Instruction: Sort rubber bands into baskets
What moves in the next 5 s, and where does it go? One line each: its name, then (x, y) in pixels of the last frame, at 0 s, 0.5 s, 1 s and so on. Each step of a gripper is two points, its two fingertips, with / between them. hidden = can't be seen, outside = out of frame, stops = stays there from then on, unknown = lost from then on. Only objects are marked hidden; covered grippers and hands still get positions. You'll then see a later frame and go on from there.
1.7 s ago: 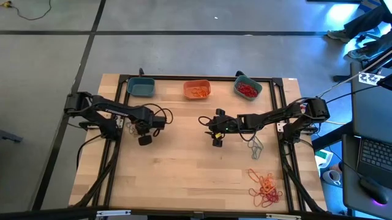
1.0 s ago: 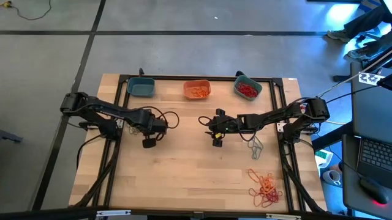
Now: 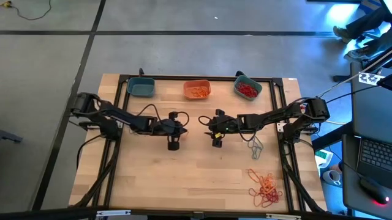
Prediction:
orange rubber band: (186, 134) (188, 136) (189, 137) (190, 137) (190, 137) (197, 107) (199, 94) stops
robot's left gripper: (187, 131)/(187, 131) (189, 129)/(189, 134) (182, 129)/(182, 135) (180, 129)/(180, 135) (180, 130)/(180, 136) (179, 130)/(179, 136) (179, 130)/(180, 136) (179, 130)/(180, 136) (179, 130)/(179, 137) (171, 130)/(172, 136) (142, 127)/(146, 132)
robot's right gripper: (205, 133)/(206, 125) (203, 133)/(205, 124) (197, 135)/(198, 125) (194, 139)/(194, 130) (195, 133)/(195, 133) (201, 104)/(201, 103) (204, 92)/(204, 91) (204, 95)/(208, 89) (210, 112)/(213, 105) (209, 135)/(210, 128) (207, 137)/(208, 129)

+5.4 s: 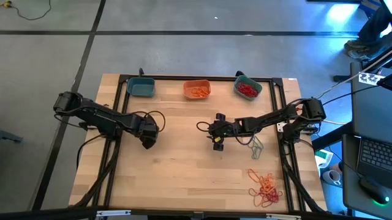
orange rubber band: hidden hidden hidden (179, 145) (189, 141) (188, 140) (187, 139) (187, 137) (186, 136) (191, 130) (200, 106)
robot's left gripper: (142, 131)/(145, 135) (148, 133)/(148, 134) (159, 141)/(159, 141) (180, 139)/(180, 139) (187, 135)/(187, 135) (184, 134)/(184, 135) (184, 135)/(184, 135) (185, 134)/(185, 136) (180, 132)/(180, 137) (175, 130)/(175, 136) (175, 127)/(175, 133)
robot's right gripper: (207, 137)/(208, 129) (207, 137)/(208, 129) (207, 137)/(208, 129) (205, 136)/(206, 129) (197, 141)/(198, 132) (192, 147)/(191, 136) (191, 142)/(190, 138) (191, 138)/(191, 137) (192, 134)/(192, 134) (193, 130)/(193, 130) (201, 103)/(201, 102)

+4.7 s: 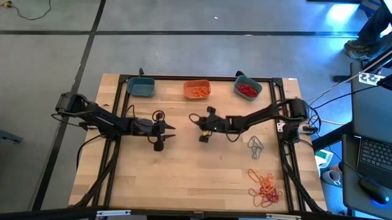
orange rubber band: (197, 125) (202, 93) stops
grey-blue rubber band: (255, 143) (255, 143) (255, 143) (255, 143) (255, 143) hidden hidden hidden hidden (209, 135) (206, 137)
robot's left gripper: (175, 129)/(175, 135) (175, 127)/(175, 132) (175, 127)/(176, 132) (175, 127)/(176, 132) (175, 127)/(175, 133) (175, 127)/(176, 132) (175, 127)/(176, 132) (175, 127)/(176, 132) (176, 126)/(176, 132) (177, 126)/(178, 132) (186, 126)/(186, 132)
robot's right gripper: (195, 122)/(195, 122) (205, 92)/(205, 91) (207, 88)/(210, 85) (218, 106)/(221, 100) (240, 141)/(243, 135) (248, 147)/(253, 142) (248, 147)/(251, 144) (239, 145)/(239, 145) (222, 136)/(222, 136) (213, 133)/(214, 132) (205, 135)/(205, 135)

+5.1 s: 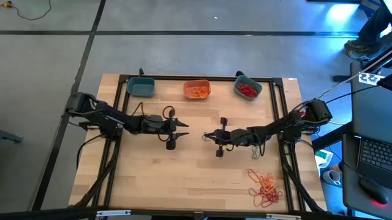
grey-blue rubber band: (205, 137) (201, 140) (199, 144) (197, 145) (190, 137) (173, 116) hidden hidden hidden (141, 89) (141, 89)
robot's left gripper: (188, 127)/(188, 133) (202, 134)/(201, 140) (206, 140)/(205, 145) (204, 144)/(204, 144) (197, 133)/(197, 133) (175, 104)/(175, 104) (151, 77)/(152, 78) (142, 73)/(144, 74) (150, 86)/(154, 90) (160, 117)/(161, 122) (154, 117)/(157, 122)
robot's right gripper: (205, 135)/(205, 135) (203, 140)/(203, 139) (202, 142)/(202, 142) (200, 144)/(200, 140) (207, 140)/(208, 134) (207, 134)/(209, 129) (208, 131)/(209, 126) (207, 131)/(209, 126) (207, 131)/(209, 126) (207, 130)/(209, 125) (206, 135)/(207, 130)

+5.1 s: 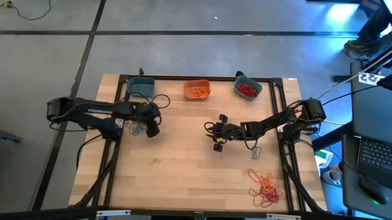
grey-blue rubber band: (142, 126) (142, 126) (143, 126) (144, 125) hidden hidden hidden (141, 90) hidden hidden hidden
robot's left gripper: (154, 119)/(156, 124) (154, 123)/(156, 128) (156, 125)/(156, 127) (161, 119)/(161, 119) (163, 106)/(164, 107) (154, 85)/(154, 85) (141, 69)/(142, 70) (142, 72)/(142, 72) (141, 77)/(143, 79) (149, 82)/(153, 86) (157, 101)/(160, 106)

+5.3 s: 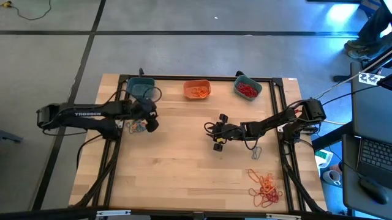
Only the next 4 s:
tangled grey and red rubber bands: (146, 127) (146, 127) hidden hidden hidden (142, 127) (141, 125) (154, 107) (165, 107)
robot's left gripper: (155, 112)/(158, 116) (149, 114)/(152, 118) (150, 121)/(153, 125) (150, 123)/(153, 127) (153, 125)/(153, 125) (155, 120)/(155, 120) (156, 114)/(156, 114) (153, 93)/(153, 94) (162, 101)/(162, 101)

